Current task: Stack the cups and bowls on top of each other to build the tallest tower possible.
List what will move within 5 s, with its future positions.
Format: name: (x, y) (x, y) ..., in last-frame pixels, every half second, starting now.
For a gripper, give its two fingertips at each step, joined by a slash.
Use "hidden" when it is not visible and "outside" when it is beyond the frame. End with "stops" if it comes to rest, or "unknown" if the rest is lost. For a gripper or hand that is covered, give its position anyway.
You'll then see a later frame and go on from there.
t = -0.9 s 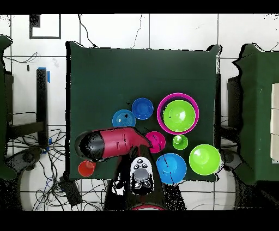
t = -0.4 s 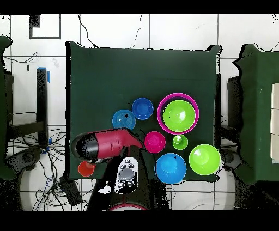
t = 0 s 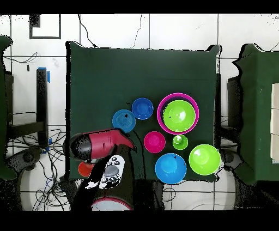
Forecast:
gripper: (108, 146)/(115, 149) (105, 145)/(111, 149) (106, 140)/(112, 145) (113, 136)/(119, 142) (116, 138)/(121, 143) (115, 138)/(121, 143) (115, 138)/(120, 143) (112, 137)/(118, 142) (103, 132)/(109, 137) (101, 126)/(107, 131) (105, 122)/(111, 128)

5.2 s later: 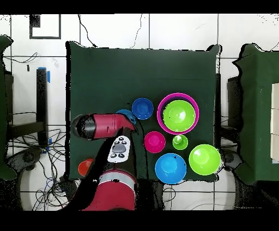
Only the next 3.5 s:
small light blue bowl: (124, 121) (124, 121) (124, 121) (124, 121) (122, 121) (119, 120) (115, 119) (112, 119)
gripper: (106, 122)/(112, 127) (113, 120)/(119, 126) (118, 120)/(124, 125) (117, 121)/(124, 126) (115, 121)/(121, 126) (111, 121)/(118, 125) (108, 121)/(115, 125) (103, 118)/(110, 123)

